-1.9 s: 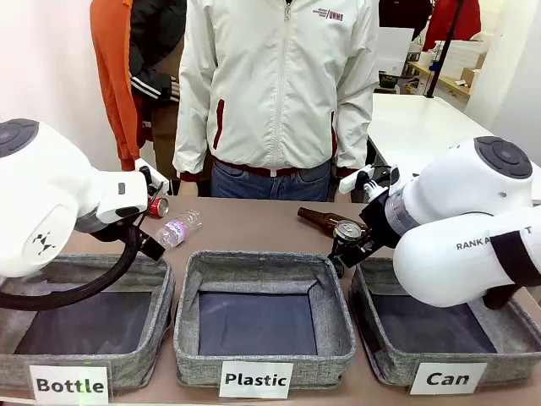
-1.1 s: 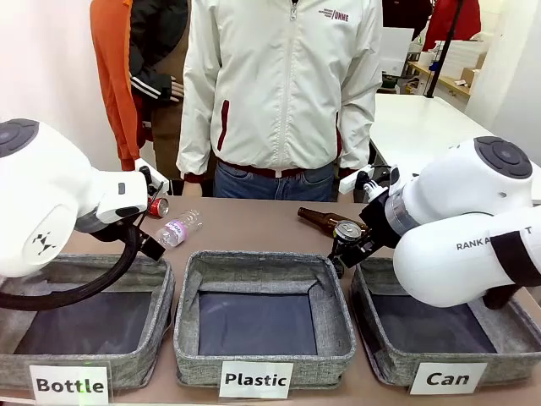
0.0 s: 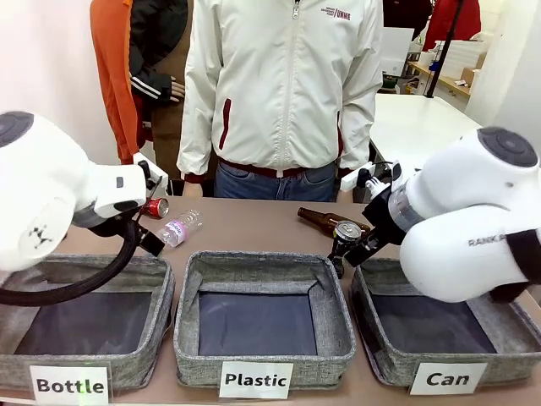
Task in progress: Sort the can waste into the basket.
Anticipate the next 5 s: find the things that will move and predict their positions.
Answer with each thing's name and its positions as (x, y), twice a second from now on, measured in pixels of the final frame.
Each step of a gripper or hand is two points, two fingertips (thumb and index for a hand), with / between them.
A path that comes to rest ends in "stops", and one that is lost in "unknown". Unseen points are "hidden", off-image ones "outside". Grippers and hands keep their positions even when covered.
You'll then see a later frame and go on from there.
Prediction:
small plastic bottle with blue cap: (176, 232) (176, 232) (176, 232) (176, 232) (176, 232) (176, 232) (188, 215) (210, 193) (230, 232) (260, 300) (277, 325)
hand on the left: (200, 206)/(193, 216) (200, 206)/(193, 215) (200, 205)/(192, 214) (200, 204)/(192, 213) (217, 186)/(214, 198) (200, 221)/(181, 231) (199, 207)/(177, 225) (209, 180)/(197, 209) (214, 190)/(197, 231) (212, 193)/(200, 235) (202, 195)/(197, 220)
hand on the right: (338, 204)/(344, 214) (337, 203)/(343, 213) (336, 203)/(342, 213) (336, 203)/(342, 213) (335, 203)/(341, 213) (335, 202)/(341, 212) (335, 202)/(341, 212) (334, 203)/(340, 213) (333, 202)/(339, 213) (326, 204)/(332, 214) (309, 203)/(315, 214)
robot's left gripper: (169, 245)/(140, 225) (130, 228)/(98, 218) outside outside outside outside (17, 163)/(5, 182) (69, 175)/(44, 185) outside outside (28, 202)/(10, 206)
robot's right gripper: (375, 238)/(347, 259) (417, 214)/(384, 223) (519, 222)/(520, 189) outside outside stops

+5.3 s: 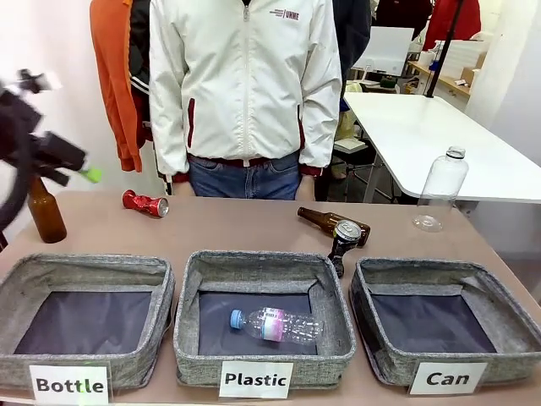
small plastic bottle with blue cap: (277, 326) (275, 342) (275, 341) (276, 335) stops
brown glass bottle: (45, 207) (45, 207) (45, 207) (45, 207) (45, 207) (53, 205) (93, 194) (149, 184) (211, 168) (187, 200) (143, 257)
hand on the left: (193, 205)/(186, 215) (188, 209)/(181, 219) (196, 200)/(190, 211) (176, 176)/(165, 180) (105, 190)/(60, 179) (59, 193)/(14, 185) (104, 191)/(76, 200) (163, 179)/(148, 202) (212, 155)/(202, 183) (193, 171)/(169, 208) (167, 222)/(142, 255)
hand on the right: (297, 202)/(303, 212) (296, 203)/(302, 213) (299, 204)/(305, 214) (308, 206)/(314, 216) (315, 206)/(321, 217) stops
robot's left gripper: (106, 175)/(79, 177) (152, 179)/(123, 178) (153, 178)/(124, 177) (140, 191)/(112, 184) (44, 255)/(28, 236) (23, 241)/(3, 234) (15, 233)/(0, 231) (39, 215)/(23, 214) (66, 182)/(44, 184) (11, 177)/outside outside

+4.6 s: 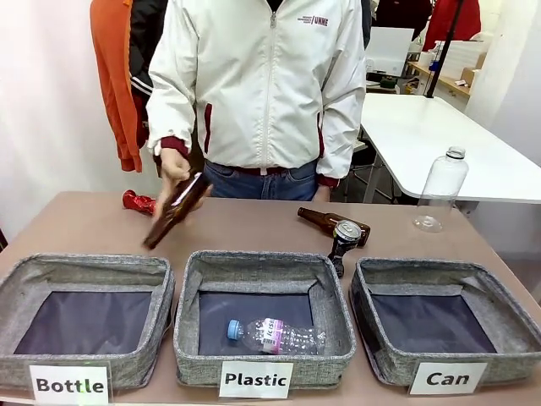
brown glass bottle: (178, 209) (134, 270) (101, 322) (110, 328) stops
hand on the left: (186, 176)/(159, 215) (162, 234)/(137, 265) (154, 275)/(129, 300) (197, 211)/(184, 230) (199, 208)/(192, 217) (191, 210)/(184, 220) (183, 213)/(177, 222) (186, 213)/(179, 222) (195, 212)/(189, 222) (205, 213)/(198, 222) (207, 215)/(200, 224)
hand on the right: (313, 207)/(319, 217) (315, 204)/(321, 215) (317, 202)/(323, 212) (310, 204)/(316, 214) (299, 206)/(305, 216) (297, 205)/(302, 215) (294, 204)/(300, 214) (296, 204)/(302, 214) (303, 203)/(311, 212) (333, 194)/(344, 205) (387, 178)/(400, 197)
robot's left gripper: outside outside outside (22, 174)/(19, 184) (93, 158)/(72, 164) (152, 167)/(128, 167) (159, 168)/(134, 168) (155, 177)/(138, 173) (137, 182)/(145, 167) (146, 188)/(169, 172) (140, 203)/(163, 189)

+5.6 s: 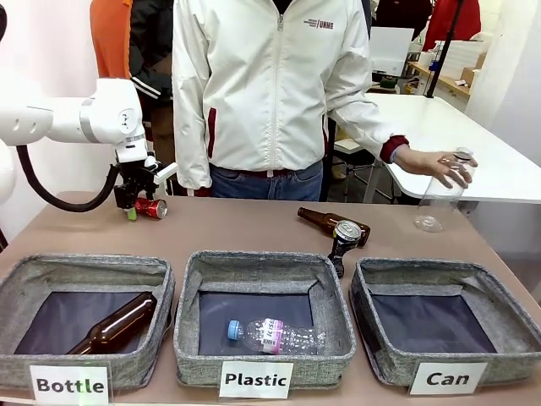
small plastic bottle with blue cap: (276, 337) (276, 337) (276, 337) (276, 337) (276, 337) (276, 337) (273, 342) stops
large clear plastic bottle: (444, 190) (437, 190) (379, 167) (296, 161) (276, 200) (282, 276) (271, 298) (264, 311) stops
crushed red can: (145, 206) (144, 206) (142, 206) (96, 192) (21, 208) (27, 215) (125, 199) (189, 192) (243, 201) (381, 201) (437, 249)
hand on the left: (209, 217)/(202, 226) (209, 216)/(202, 225) (209, 216)/(202, 225) (207, 213)/(200, 222) (204, 206)/(197, 215) (202, 202)/(195, 211) outside outside outside outside outside
hand on the right: (452, 158)/(467, 186) (428, 183)/(446, 205) (380, 150)/(386, 187) (314, 149)/(294, 184) (292, 181)/(280, 222) (295, 248)/(298, 271) (296, 218)/(285, 243) (293, 196)/(283, 215) (305, 201)/(312, 211) (297, 202)/(303, 212) (296, 202)/(302, 212)
robot's left gripper: (150, 212)/(161, 205) (151, 210)/(161, 204) (151, 210)/(160, 204) (101, 199)/(113, 193) (30, 220)/(52, 211) (36, 224)/(58, 215) (109, 203)/(127, 192) (191, 209)/(206, 200) (242, 216)/(256, 207) (395, 219)/(402, 207) (448, 268)/(459, 257)

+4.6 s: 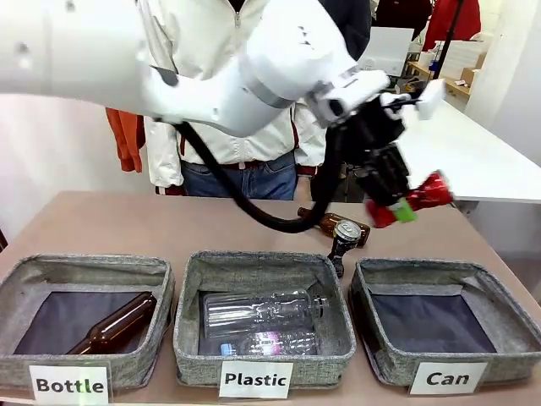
crushed red can: (409, 200) (444, 261) (435, 286) (444, 312) (443, 324) stops
brown glass bottle: (336, 226) (336, 226) (336, 226) (336, 226) (336, 226) (336, 227) (314, 210) (283, 175) (271, 163) (236, 178) (165, 221)
hand on the left: outside outside (194, 212)/(187, 222) (213, 210)/(206, 220) (221, 209)/(215, 218) (219, 209)/(212, 218) (213, 208)/(206, 217) (216, 199)/(210, 209) (244, 168)/(241, 188) (240, 166)/(231, 198) (183, 197)/(152, 223)
hand on the right: (295, 202)/(301, 212) (297, 202)/(303, 212) (301, 202)/(307, 212) (300, 195)/(306, 203) (309, 176)/(314, 195) (311, 211)/(319, 232) (284, 193)/(303, 217) (283, 160)/(269, 177) (277, 150)/(258, 166) (283, 161)/(269, 175) (309, 192)/(309, 203)
robot's left gripper: (419, 218)/(426, 206) (445, 275)/(456, 264) (440, 273)/(454, 259) (438, 264)/(458, 242) (418, 214)/(424, 199) (297, 160)/(301, 151) (106, 139)/(127, 150) outside/(7, 194) (5, 161)/(36, 181) stops
robot's right gripper: outside outside outside outside outside outside (511, 248)/(523, 196) (474, 225)/(485, 172) (476, 232)/(487, 179) (476, 232)/(487, 179) (454, 237)/(456, 197)

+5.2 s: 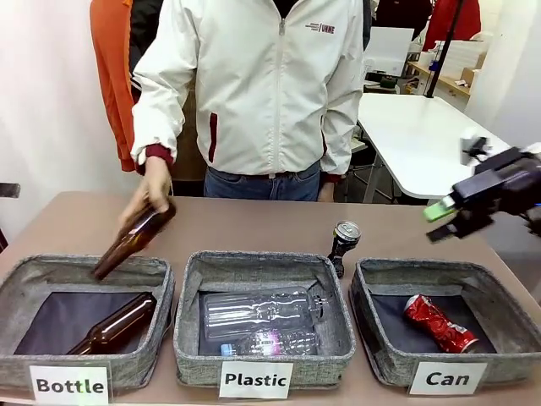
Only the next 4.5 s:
brown glass bottle: (137, 238) (94, 290) (83, 321) stops
hand on the left: (161, 210)/(121, 233) (129, 249)/(92, 270) (129, 265)/(113, 284) (215, 187)/(207, 193) (189, 211)/(183, 221) (181, 216)/(174, 225) (181, 216)/(174, 225) (183, 216)/(176, 225) (193, 216)/(186, 226) (203, 216)/(196, 225)
hand on the right: (319, 204)/(325, 214) (317, 203)/(323, 213) (316, 203)/(322, 213) (309, 206)/(315, 216) (296, 205)/(302, 215) (291, 203)/(297, 213) (292, 203)/(298, 213) (294, 203)/(300, 213) (304, 205)/(310, 216) (315, 207)/(321, 217)
robot's left gripper: (2, 162)/(32, 183) outside outside outside outside (8, 217)/(45, 248) outside/(30, 238) stops
robot's right gripper: (426, 238)/(421, 216) (397, 216)/(394, 219) (390, 209)/(387, 210) (388, 227)/(395, 237) (379, 229)/(395, 246) (364, 219)/(376, 240) (351, 225)/(364, 248) (350, 227)/(363, 250) (337, 233)/(353, 257) (331, 239)/(349, 263)

